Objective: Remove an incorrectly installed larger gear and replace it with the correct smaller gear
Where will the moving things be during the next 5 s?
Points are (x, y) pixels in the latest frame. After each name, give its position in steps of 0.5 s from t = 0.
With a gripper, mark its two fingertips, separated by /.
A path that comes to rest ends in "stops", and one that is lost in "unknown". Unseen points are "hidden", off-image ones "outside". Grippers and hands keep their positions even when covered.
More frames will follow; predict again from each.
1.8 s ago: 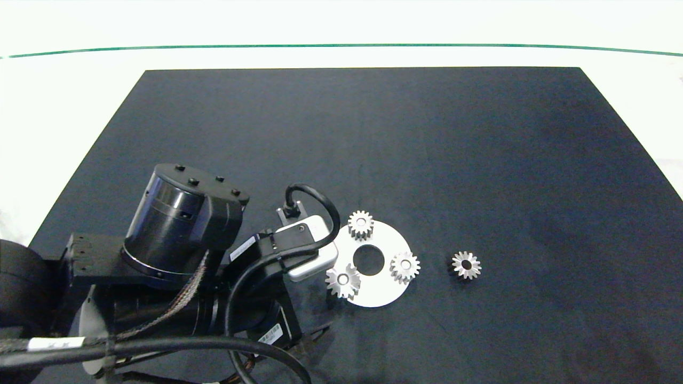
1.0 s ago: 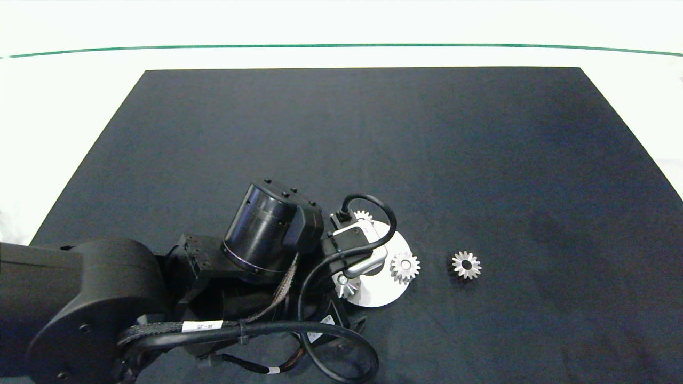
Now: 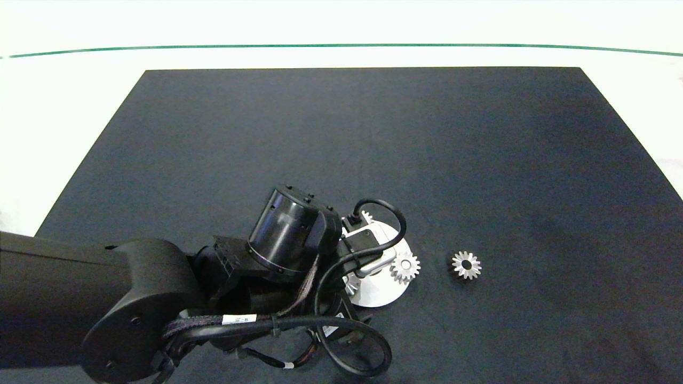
larger silver gear: (344, 282) (344, 282) (345, 284) (346, 286) (346, 290) (345, 295) (347, 295) (346, 293) (339, 283) (286, 255) (244, 262)
robot's left gripper: (335, 251)/(365, 310) (336, 257)/(360, 305) (338, 262)/(357, 301) (340, 268)/(355, 297) (342, 274)/(352, 294) (342, 284)/(347, 294) (345, 284)/(349, 292) (345, 285)/(349, 294) (338, 277)/(343, 286) (291, 251)/(296, 258) (240, 259)/(246, 265)

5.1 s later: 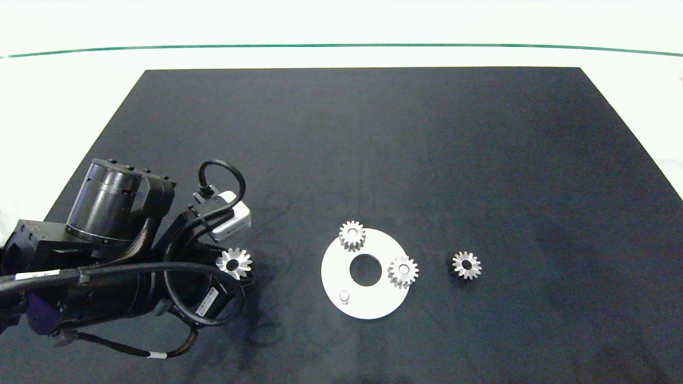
larger silver gear: (234, 265) (239, 277) stops
robot's left gripper: (235, 262)/(240, 268) (235, 269)/(240, 276) (217, 248)/(256, 296) (191, 241)/(237, 292) (99, 240)/(164, 287) outside/(65, 298) outside/(3, 355) outside outside outside outside
robot's right gripper: outside outside outside outside (670, 326)/outside (612, 322)/(667, 274) (536, 280)/(585, 239) (467, 279)/(508, 238) (445, 280)/(486, 241) (437, 279)/(474, 244) (441, 275)/(471, 248)

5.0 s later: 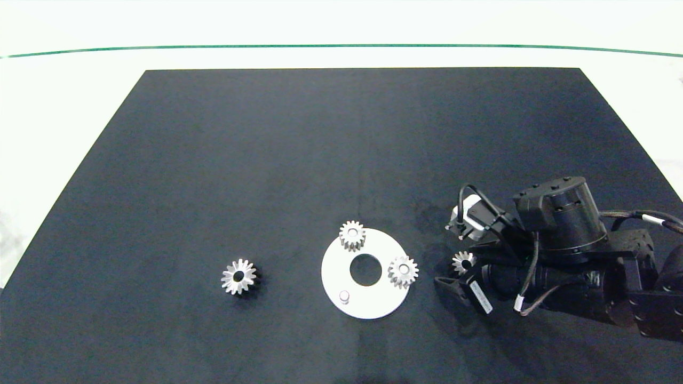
smaller silver gear: (465, 266) (465, 266) (464, 266) (463, 267) (461, 267) (459, 263) (449, 248) (418, 253) (382, 258) (356, 280) (345, 294)
robot's right gripper: (441, 275)/(471, 248) (444, 271)/(468, 250) (448, 271)/(466, 254) (450, 268)/(461, 258) (449, 266)/(455, 261) (448, 263)/(454, 258) (437, 243)/(443, 237) (409, 252)/(415, 245) (370, 258)/(376, 250) (344, 283)/(350, 274) (336, 296)/(342, 287)

